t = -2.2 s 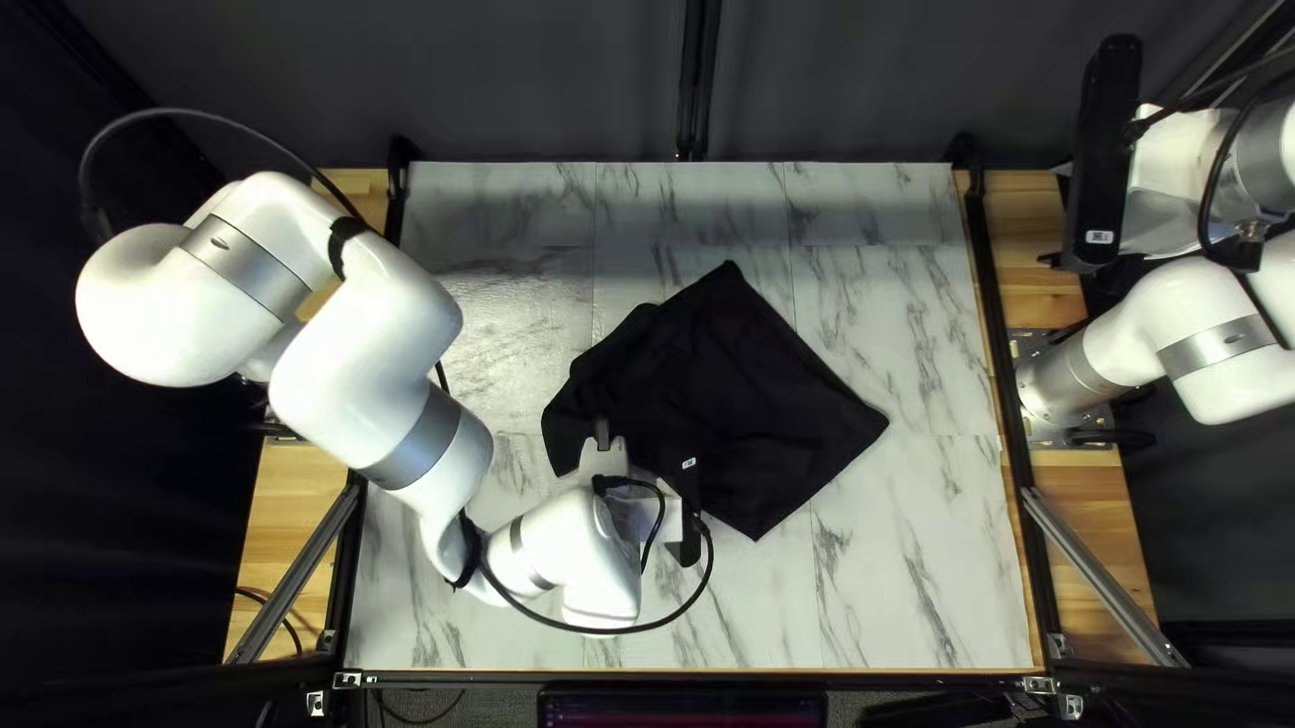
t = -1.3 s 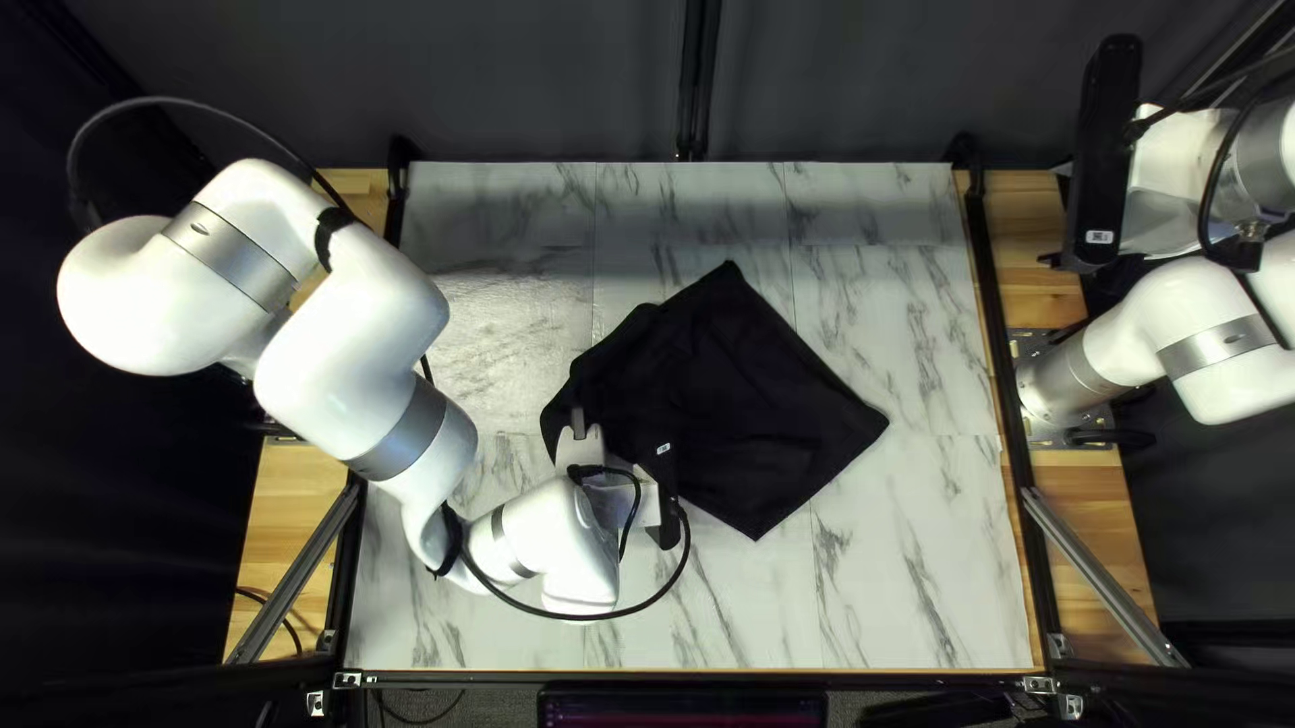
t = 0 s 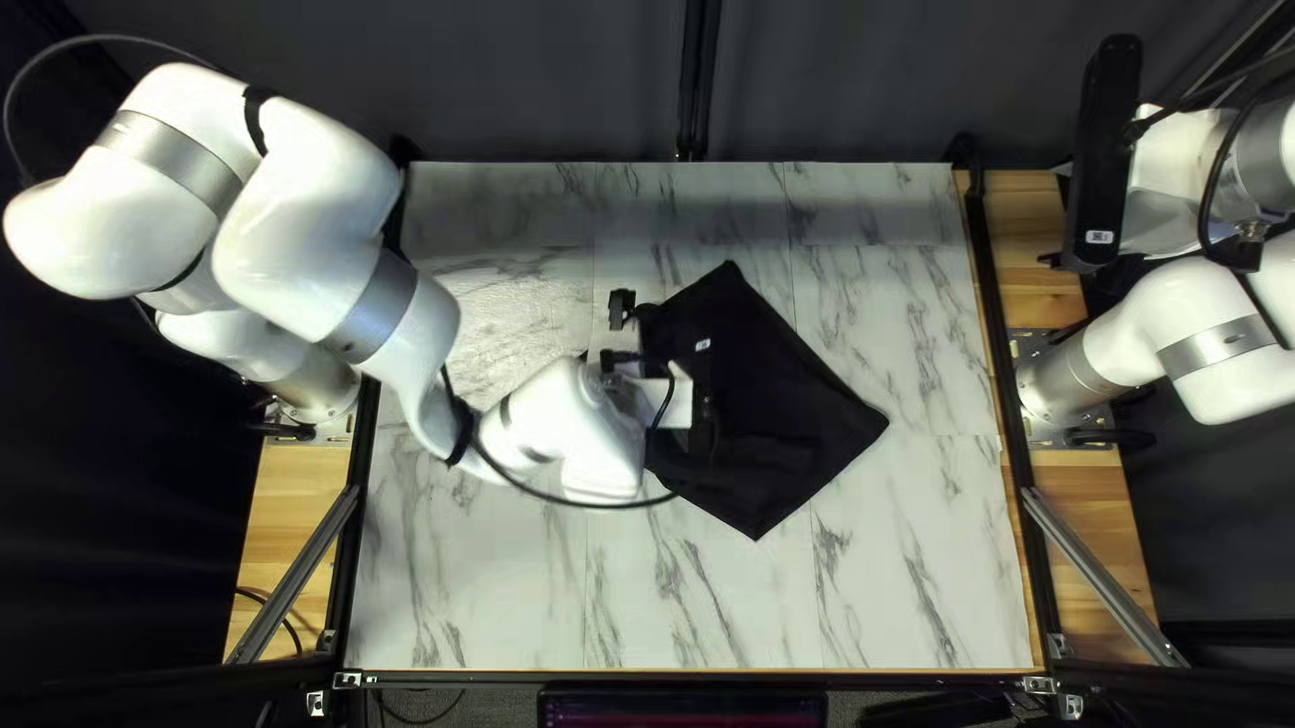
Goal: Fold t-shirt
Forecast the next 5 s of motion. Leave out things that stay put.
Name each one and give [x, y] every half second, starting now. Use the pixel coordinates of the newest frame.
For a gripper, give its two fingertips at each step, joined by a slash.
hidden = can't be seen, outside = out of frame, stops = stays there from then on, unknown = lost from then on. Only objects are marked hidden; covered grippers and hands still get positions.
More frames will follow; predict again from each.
left gripper: [625, 295]/[621, 362] [597, 396]/[595, 464] [600, 408]/[599, 471] [584, 396]/[590, 459] [577, 362]/[585, 424] [590, 322]/[589, 387] [580, 308]/[566, 374] [570, 301]/[542, 362] [574, 323]/[551, 376] [567, 356]/[557, 389] [559, 389]/[564, 403]

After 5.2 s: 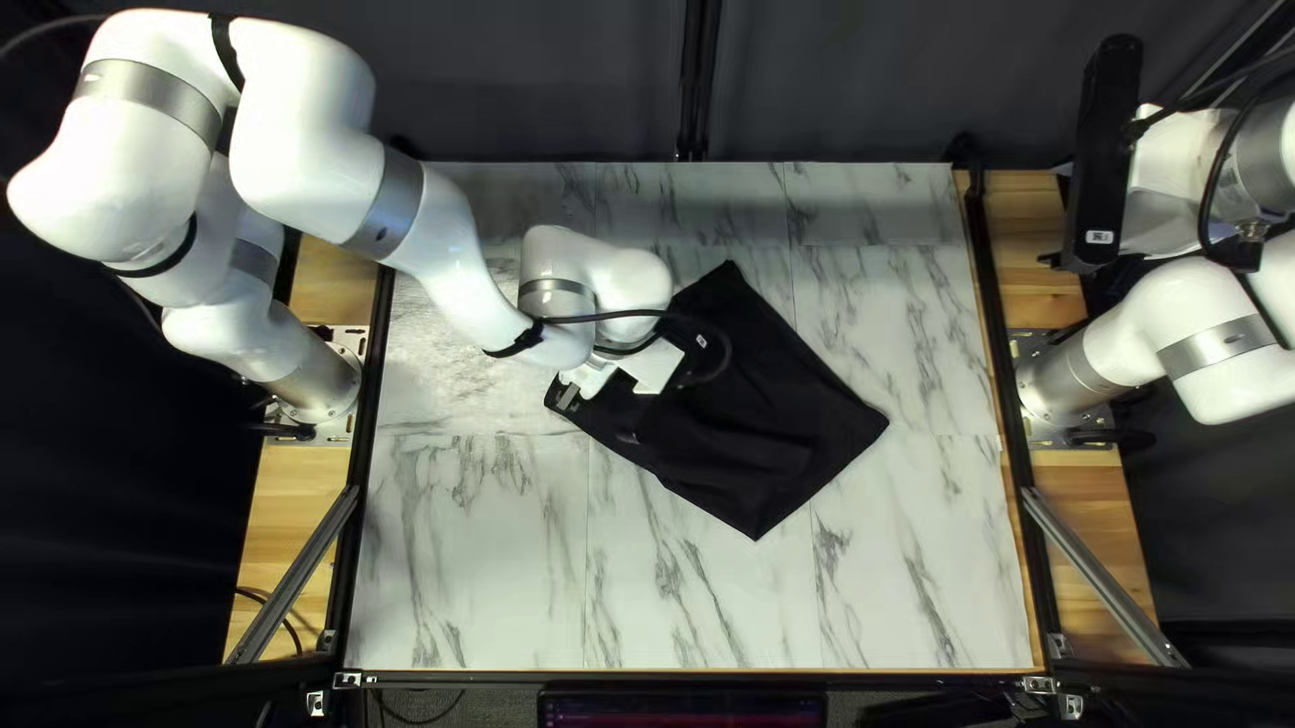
black t-shirt: [722, 396] [723, 395] [724, 395] [730, 394] [740, 393] [750, 391] stops
left gripper: [556, 402]/[567, 408] [563, 391]/[573, 397] [569, 379]/[579, 385] [593, 351]/[601, 359] [639, 330]/[644, 339] [690, 309]/[693, 319] [713, 300]/[715, 310] [722, 291]/[724, 301] [731, 280]/[733, 290] [737, 281]/[737, 292] [743, 286]/[743, 296]

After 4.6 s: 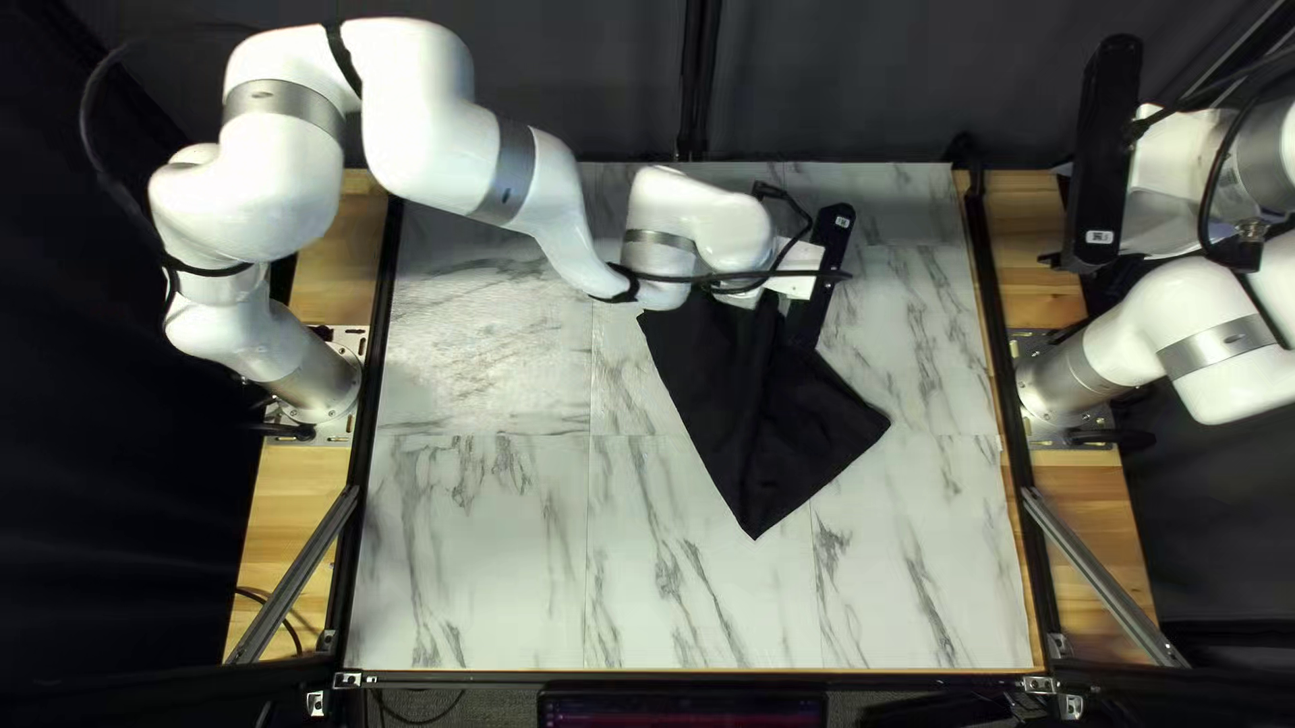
left gripper: [739, 283]/[739, 293] [745, 286]/[744, 298] [749, 260]/[735, 310] [709, 210]/[694, 273] [579, 163]/[561, 237] [506, 166]/[488, 249] stops
right gripper: [1054, 172]/[1042, 259] [1054, 172]/[1042, 259] [1054, 172]/[1042, 259] [1054, 172]/[1042, 259] [1054, 172]/[1042, 259] [1053, 173]/[1041, 260] [1022, 193]/[1012, 280] [992, 214]/[983, 301] [957, 262]/[951, 343] [922, 315]/[919, 390] [887, 369]/[886, 438]

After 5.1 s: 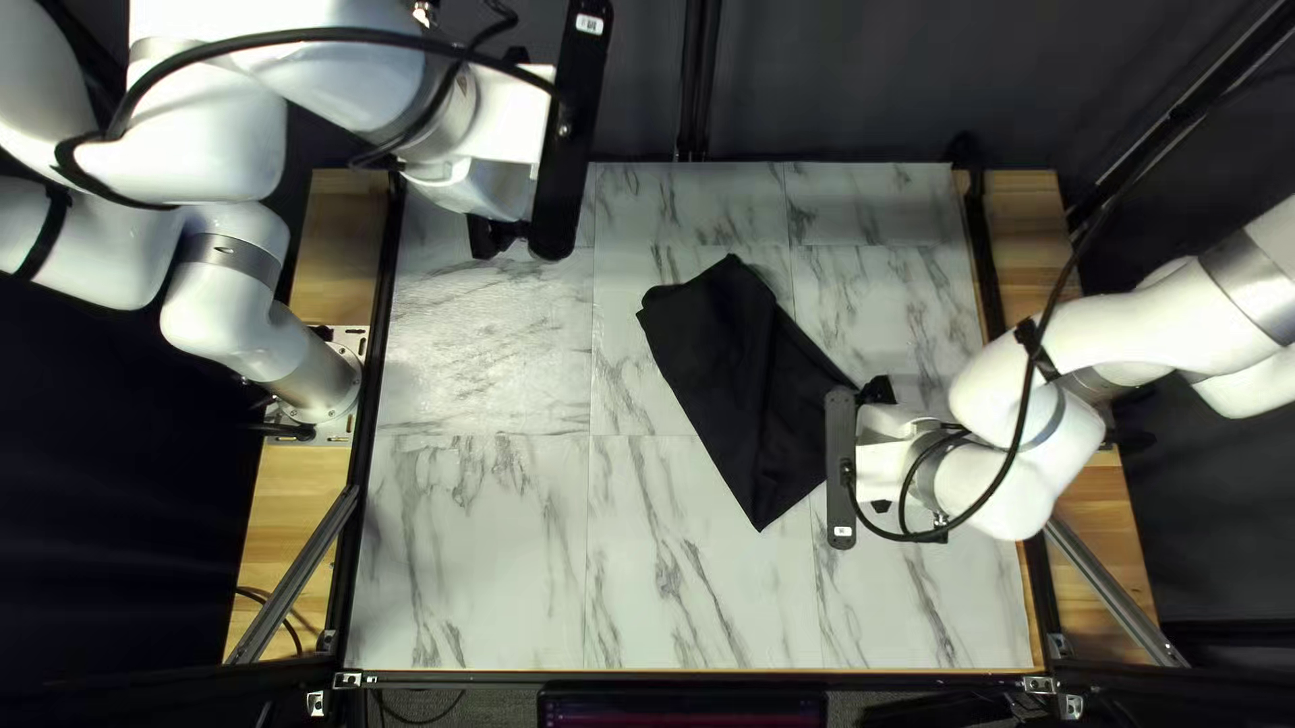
black t-shirt: [759, 386] [759, 386] [759, 386] [761, 386] [764, 386] [774, 387] [783, 388] [793, 385] [802, 382] [810, 377] [811, 373]
right gripper: [878, 382]/[878, 449] [856, 381]/[862, 443] [851, 401]/[855, 424] [861, 407]/[863, 417] [873, 405]/[875, 415] [898, 402]/[900, 413] [918, 396]/[920, 406] [930, 379]/[932, 389] [942, 373]/[943, 383] [948, 357]/[948, 367] [943, 336]/[942, 350]

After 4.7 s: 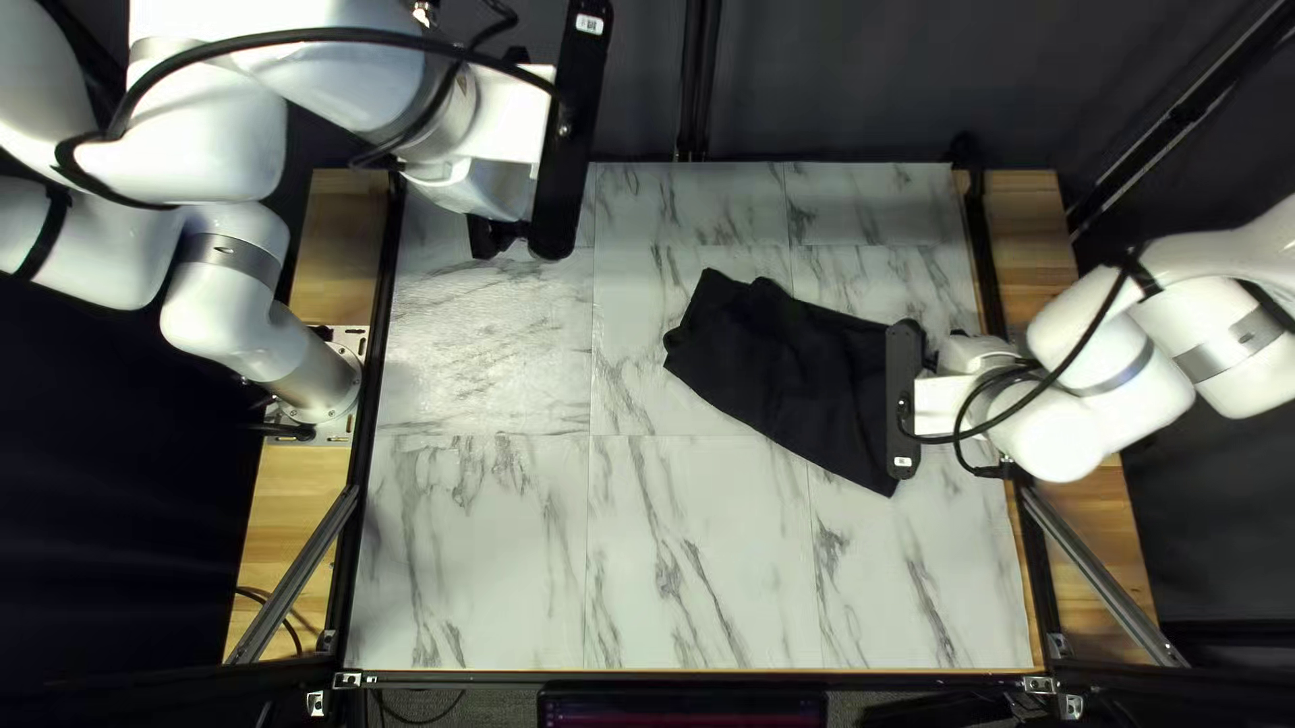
right gripper: [945, 342]/[945, 352] [941, 332]/[940, 348] [936, 323]/[935, 345] [933, 308]/[931, 340] [936, 273]/[931, 333] [931, 253]/[928, 319] [923, 236]/[924, 303] [902, 255]/[909, 320] [887, 277]/[893, 340] [897, 277]/[899, 340] [898, 277]/[900, 340]

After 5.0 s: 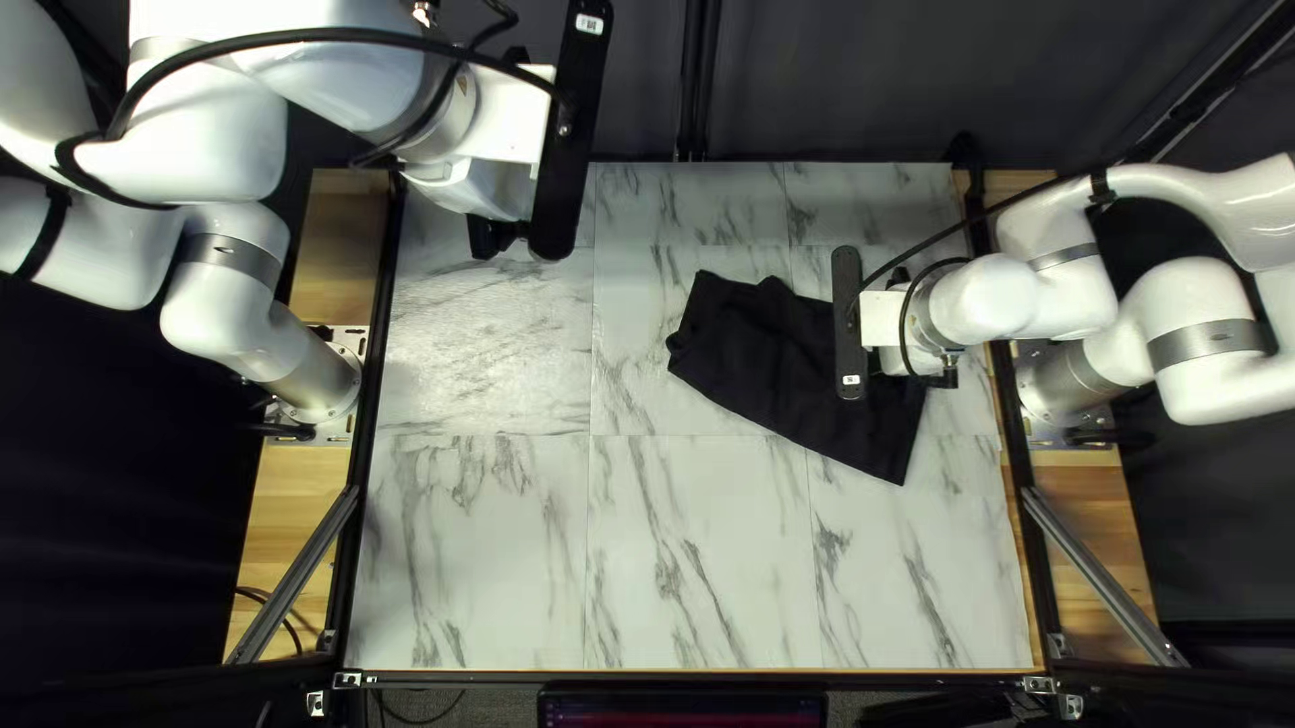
right gripper: [898, 277]/[900, 340] [898, 277]/[900, 340] [898, 277]/[900, 340] [896, 292]/[901, 347] [894, 306]/[902, 354] [892, 323]/[902, 362] [890, 352]/[897, 372] [891, 369]/[897, 379] [900, 375]/[906, 383] [906, 376]/[912, 385] [888, 358]/[893, 366]

